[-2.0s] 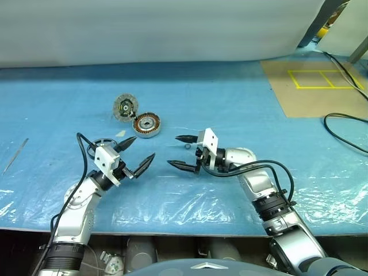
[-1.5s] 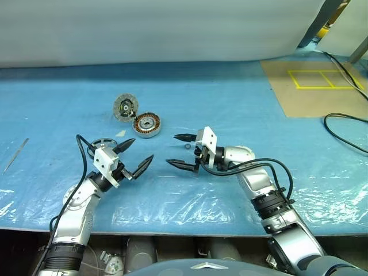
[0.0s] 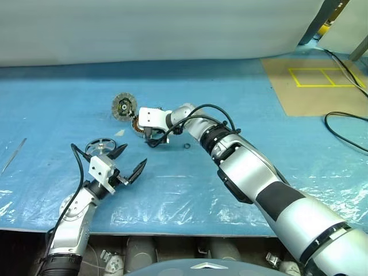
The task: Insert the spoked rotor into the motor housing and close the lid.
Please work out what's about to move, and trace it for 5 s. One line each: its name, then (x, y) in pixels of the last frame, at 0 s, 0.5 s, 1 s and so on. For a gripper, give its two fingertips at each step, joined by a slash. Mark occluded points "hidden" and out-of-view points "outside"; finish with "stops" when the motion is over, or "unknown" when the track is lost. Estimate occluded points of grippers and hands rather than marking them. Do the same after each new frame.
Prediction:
motor housing with copper coils: (145, 125) (146, 124) (147, 125) (148, 125) (147, 125) (148, 126) (148, 126) (148, 131) (148, 142) (146, 148) (145, 154)
round motor lid with circuit board: (124, 107) (125, 109) (127, 110) (132, 104) (133, 103) (133, 104) (134, 105) (135, 110) (134, 120) (130, 127) (125, 133)
left gripper: (128, 144)/(147, 159) (129, 140)/(148, 156) (131, 139)/(150, 155) (133, 139)/(152, 155) (135, 140)/(154, 156) (137, 140)/(155, 156) (135, 141)/(154, 156) (123, 148)/(143, 164) (113, 162)/(133, 179) (122, 156)/(141, 174) (131, 151)/(148, 170)
right gripper: (143, 124)/(144, 141) (142, 127)/(144, 149) (142, 128)/(144, 153) (141, 128)/(140, 154) (140, 128)/(139, 150) (142, 128)/(143, 147) (143, 128)/(144, 147) (145, 132)/(145, 144) (149, 139)/(150, 153) (152, 134)/(152, 153) (152, 122)/(148, 147)

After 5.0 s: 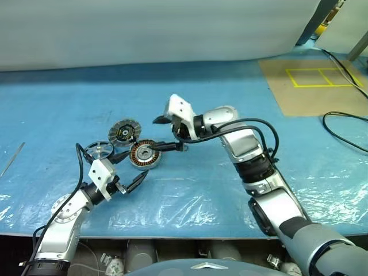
small dark washer ring: (185, 148) (186, 147) (186, 148) (186, 148) (187, 147) (158, 140) (146, 150) (145, 151) (145, 152) (144, 154) (147, 151)
right gripper: (152, 122)/(148, 147) (191, 140)/(180, 157) (194, 140)/(181, 156) (191, 140)/(181, 153) (186, 144)/(185, 147) (158, 137)/(156, 141) (146, 146)/(145, 150) (145, 148)/(144, 152) (145, 149)/(143, 153) (144, 151)/(142, 155) (147, 148)/(145, 152)

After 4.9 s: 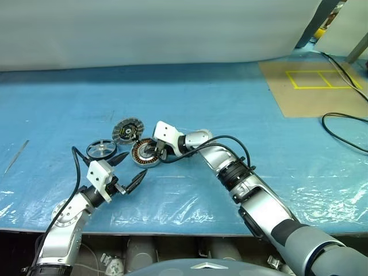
right gripper: (147, 148)/(145, 152) (146, 147)/(144, 152) (146, 147)/(144, 152) (146, 147)/(144, 152) (146, 147)/(144, 152) (145, 147)/(144, 152) (145, 147)/(143, 153) (144, 141)/(143, 148) (144, 147)/(143, 150) (142, 150)/(141, 152) (139, 148)/(138, 151)

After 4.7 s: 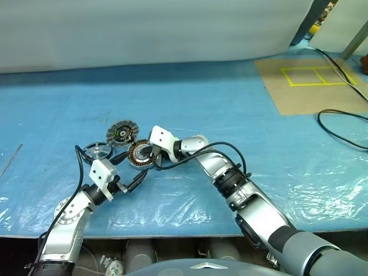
motor housing with copper coils: (143, 155) (143, 154) (143, 154) (144, 154) (145, 153) (148, 152) stops
round motor lid with circuit board: (122, 134) (123, 133) (123, 133) (124, 133) (126, 131) (129, 131) stops
small dark washer ring: (142, 153) (142, 153) (143, 152) (143, 152) (145, 151) (148, 151) stops
spoked rotor: (97, 153) (97, 153) (97, 152) (98, 152) (100, 151) (102, 149) (104, 148) (105, 147) (104, 147) (115, 148) (134, 149)
left gripper: (130, 151)/(148, 168) (128, 151)/(146, 168) (125, 151)/(144, 168) (119, 148)/(137, 166) (106, 139)/(115, 158) (94, 130)/(97, 146) (103, 131)/(102, 147) (105, 136)/(103, 153) (103, 140)/(102, 154) (112, 141)/(113, 152) (128, 142)/(133, 153)
right gripper: (140, 151)/(140, 153) (138, 147)/(137, 149) (136, 143)/(135, 146) (139, 149)/(138, 151) (144, 149)/(144, 152) (150, 150)/(149, 152) (159, 152)/(158, 155) (158, 154)/(157, 157) (157, 155)/(157, 157) (163, 152)/(163, 154) (173, 148)/(172, 150)

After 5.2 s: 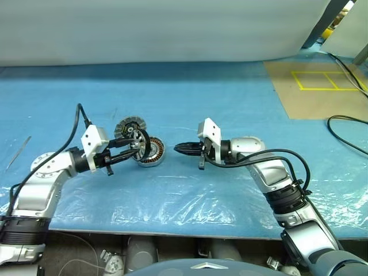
spoked rotor: (140, 144) (141, 145) (143, 148) (147, 147) (150, 147) (151, 148) (150, 150) (147, 153) stops
left gripper: (135, 140)/(139, 150) (137, 141)/(142, 150) (139, 143)/(144, 152) (136, 143)/(142, 159) (135, 142)/(144, 162) (146, 138)/(150, 145) (153, 141)/(155, 143) (158, 144)/(159, 147) (149, 150)/(151, 152) (139, 157)/(141, 159) (136, 156)/(137, 159)
right gripper: (174, 147)/(174, 150) (174, 147)/(174, 150) (174, 148)/(173, 150) (173, 148)/(172, 150) (172, 148)/(172, 150) (172, 148)/(171, 150) (171, 147)/(170, 149) (169, 146)/(168, 148) (163, 146)/(162, 149) (154, 149)/(153, 152) (146, 152)/(145, 154)

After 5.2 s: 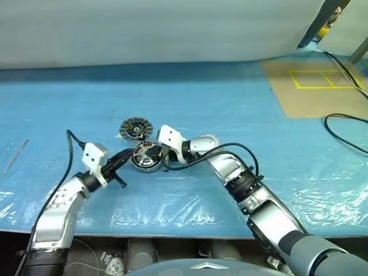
round motor lid with circuit board: (136, 129) (137, 129) (136, 129) (141, 128) (149, 147) (149, 152) (147, 153) stops
left gripper: (132, 148)/(133, 151) (118, 144)/(119, 145) (121, 135)/(123, 137) (132, 117)/(134, 120) (149, 136)/(151, 138) (148, 138)/(149, 140) (122, 152)/(124, 154) (117, 163)/(119, 165) (118, 158)/(120, 159) (118, 162)/(120, 163) (114, 161)/(116, 163)
right gripper: (146, 151)/(145, 154) (154, 147)/(154, 149) (162, 150)/(162, 152) (169, 154)/(168, 156) (170, 156)/(169, 159) (158, 144)/(158, 147) (145, 143)/(144, 148) (138, 139)/(131, 163) (146, 133)/(139, 156) (144, 141)/(140, 160) (143, 141)/(138, 160)

